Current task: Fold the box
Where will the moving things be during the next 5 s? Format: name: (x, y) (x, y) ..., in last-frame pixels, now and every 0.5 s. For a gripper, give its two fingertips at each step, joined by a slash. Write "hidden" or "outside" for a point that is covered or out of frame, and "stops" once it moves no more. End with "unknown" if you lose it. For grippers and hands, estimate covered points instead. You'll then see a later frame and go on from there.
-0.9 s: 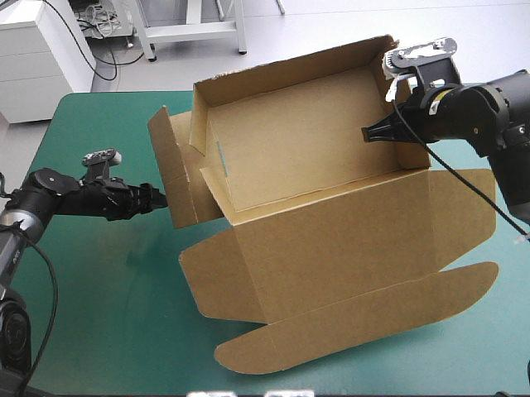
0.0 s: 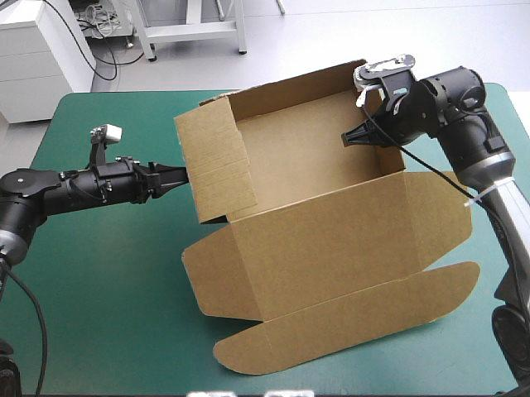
brown cardboard box: (320, 218) (314, 215) (306, 211) (274, 218) (267, 251) (271, 255) stops
left gripper: (197, 172)/(197, 176) (196, 164)/(196, 170) (219, 157)/(220, 162) (194, 156)/(194, 161) (183, 181)/(177, 185) (195, 185)/(189, 188) (205, 188)/(197, 190) (208, 189)/(192, 188) (199, 158)/(184, 164) (154, 119)/(131, 129) (98, 162)/(62, 151)
right gripper: (371, 124)/(379, 122) (367, 122)/(375, 121) (359, 123)/(367, 122) (326, 136)/(335, 134) (312, 162)/(320, 161) (316, 168)/(324, 167) (319, 172)/(328, 170) (315, 167)/(331, 164) (314, 150)/(336, 145) (321, 132)/(344, 128) (324, 131)/(347, 127)

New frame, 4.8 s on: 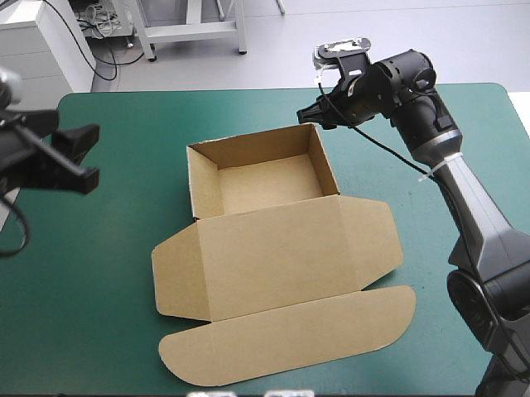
brown cardboard box: (275, 255) (275, 255) (275, 255) (280, 253) (323, 237) (405, 213) (444, 219) (453, 220) stops
left gripper: (97, 127)/(55, 115) (101, 231)/(78, 223) (106, 332)/(100, 329) (108, 333)/(103, 331) (109, 335)/(103, 332) (107, 338)/(101, 334) (107, 337)/(101, 333) (107, 335)/(101, 333) (107, 333)/(102, 330) (113, 334)/(107, 331) (116, 335)/(110, 332)
right gripper: (326, 126)/(349, 122) (320, 143)/(342, 139) (314, 160)/(334, 156) (319, 165)/(333, 163) (368, 154)/(375, 153) (478, 149)/(486, 150) (521, 160)/(523, 161) outside (436, 146)/(479, 146) (439, 210)/(484, 211) (442, 282)/(491, 285)

